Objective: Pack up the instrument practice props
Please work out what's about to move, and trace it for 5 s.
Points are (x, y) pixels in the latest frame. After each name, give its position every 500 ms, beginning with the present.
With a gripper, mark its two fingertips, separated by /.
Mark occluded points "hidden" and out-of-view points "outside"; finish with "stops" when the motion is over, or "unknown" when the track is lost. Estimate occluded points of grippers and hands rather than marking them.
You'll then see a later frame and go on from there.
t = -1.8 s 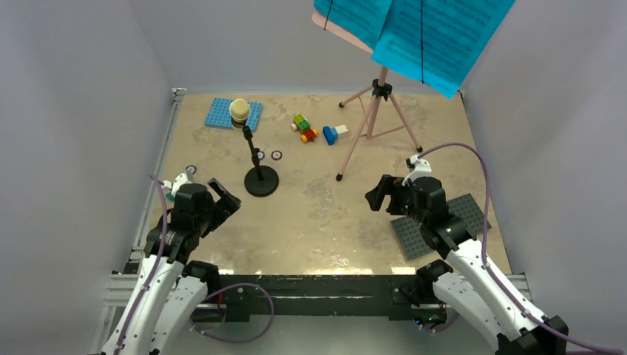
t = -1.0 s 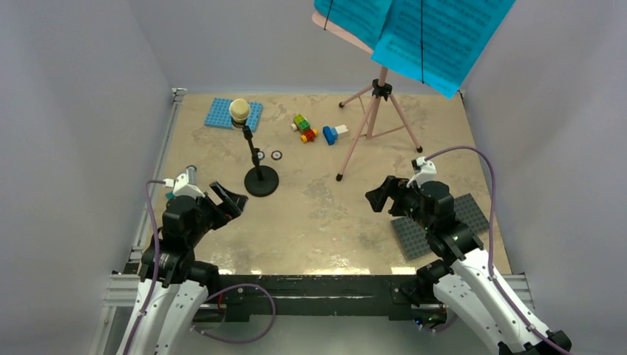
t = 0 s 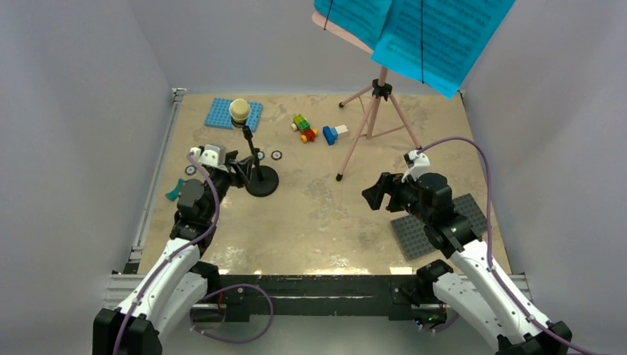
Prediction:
cream toy microphone: (239, 111) (239, 111) (239, 111) (241, 112) (244, 115) (270, 140) (287, 159) (291, 165) stops
black microphone stand with round base: (256, 162) (256, 162) (256, 162) (257, 163) (264, 166) (289, 193) (297, 208) stops
robot's left gripper: (238, 151)/(252, 155) (243, 148)/(257, 153) (247, 138)/(258, 142) (253, 137)/(256, 138) (258, 140)/(260, 142) (286, 164)/(287, 167) (299, 188)/(300, 191) (299, 187)/(303, 196) (277, 180)/(289, 195) (265, 197)/(288, 207) (274, 195)/(299, 206)
robot's right gripper: (363, 191)/(386, 189) (362, 193)/(383, 190) (361, 194)/(382, 190) (361, 194)/(382, 190) (361, 195)/(383, 191) (356, 201)/(374, 193) (352, 208)/(368, 201) stops

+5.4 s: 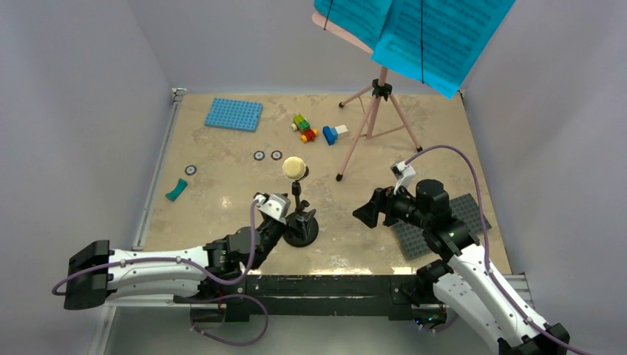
cream toy microphone: (295, 169) (297, 168) (299, 167) (292, 166) (307, 166) (324, 169) stops
black microphone stand with round base: (299, 211) (298, 210) (297, 209) (294, 207) (307, 208) (318, 210) stops
robot's left gripper: (288, 192)/(314, 207) (285, 181)/(305, 189) (293, 183)/(305, 189) (299, 185)/(301, 186) (306, 186)/(307, 187) (324, 187)/(325, 189) stops
robot's right gripper: (354, 212)/(371, 205) (353, 212)/(371, 206) (353, 212)/(371, 206) (353, 211)/(371, 205) (352, 211)/(368, 203) (346, 210)/(359, 201) (336, 207)/(346, 204) (327, 205)/(334, 205) (325, 203)/(328, 203) stops

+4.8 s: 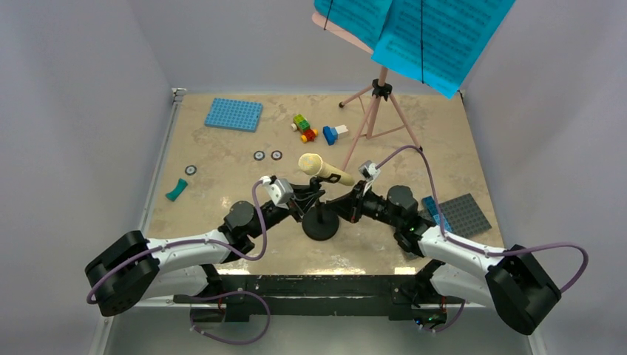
robot's right gripper: (326, 204)/(327, 204) (322, 203)/(323, 202) (320, 207)/(333, 194) (319, 212)/(335, 201) (318, 213)/(327, 208) (318, 209)/(320, 207) (318, 209)/(318, 208) (316, 210)/(316, 209) (311, 215)/(320, 201) (321, 212)/(341, 196) (317, 215)/(327, 214)

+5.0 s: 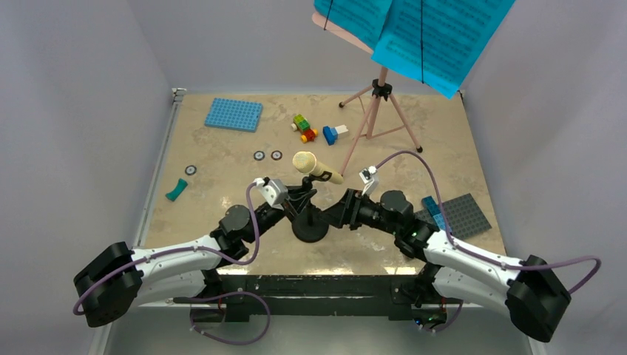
cream toy microphone: (317, 168) (316, 169) (316, 169) (315, 169) (316, 170) (317, 172) (320, 177) (322, 181) stops
robot's left gripper: (314, 187)/(315, 189) (313, 188)/(315, 190) (313, 189)/(315, 190) (313, 190)/(315, 191) (313, 190)/(314, 191) (315, 192)/(316, 193) (316, 195)/(318, 197) (320, 203)/(321, 204) (304, 210)/(316, 223) (299, 192)/(314, 209) (308, 186)/(322, 204)
robot's right gripper: (317, 215)/(326, 215) (314, 209)/(319, 213) (313, 211)/(314, 212) (314, 213)/(315, 212) (314, 213)/(315, 212) (317, 217)/(324, 209) (330, 214)/(340, 204) (335, 217)/(344, 208) (336, 218)/(346, 209) (340, 218)/(350, 209) (345, 222)/(355, 213)

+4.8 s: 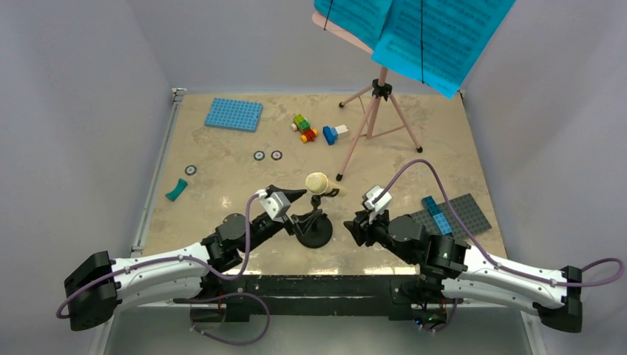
cream toy microphone: (323, 185) (323, 183) (323, 183) (321, 188) (318, 191) (318, 192) (317, 192) (317, 194) (317, 191) (319, 188) (348, 170)
robot's left gripper: (307, 190)/(321, 207) (314, 185)/(324, 197) (319, 191)/(323, 197) (317, 195)/(321, 200) (317, 201)/(321, 206) (317, 202)/(321, 207) stops
robot's right gripper: (344, 222)/(355, 213) (346, 223)/(356, 214) (346, 221)/(357, 212) (338, 225)/(356, 212) (333, 225)/(351, 213) (335, 214)/(352, 200) (323, 208)/(338, 188) (313, 203)/(329, 183) (315, 193)/(322, 184) (316, 190)/(325, 181) (347, 167)/(358, 161)

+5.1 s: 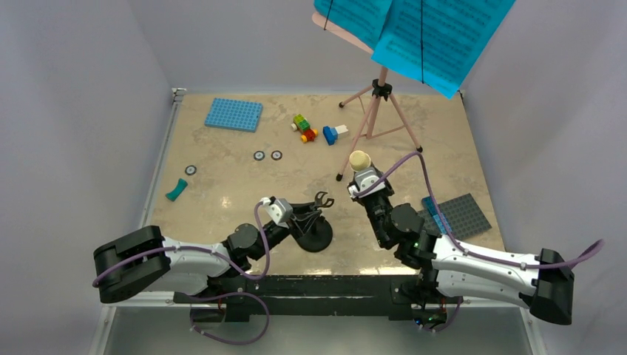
cream toy microphone: (361, 163) (368, 174) (368, 192) (365, 215) (365, 219) (365, 222) (364, 224) stops
black microphone stand with round base: (315, 225) (316, 226) (316, 226) (316, 225) (316, 225) (316, 225) (313, 222) (279, 200) (234, 177) (229, 180) (235, 186)
robot's left gripper: (317, 206)/(321, 211) (311, 211)/(324, 226) (302, 212)/(315, 227) (301, 228)/(312, 241) (319, 216)/(327, 227) (320, 219)/(323, 222) (319, 218)/(321, 221) (278, 177)/(282, 178) (231, 170)/(235, 169) (225, 172)/(228, 169) (227, 184)/(230, 181)
robot's right gripper: (357, 167)/(368, 161) (363, 180)/(374, 174) (360, 194)/(371, 189) (352, 208)/(362, 204) (355, 212)/(365, 207) (356, 211)/(366, 207) (357, 213)/(367, 208) (356, 213)/(366, 208) (354, 212)/(363, 208) stops

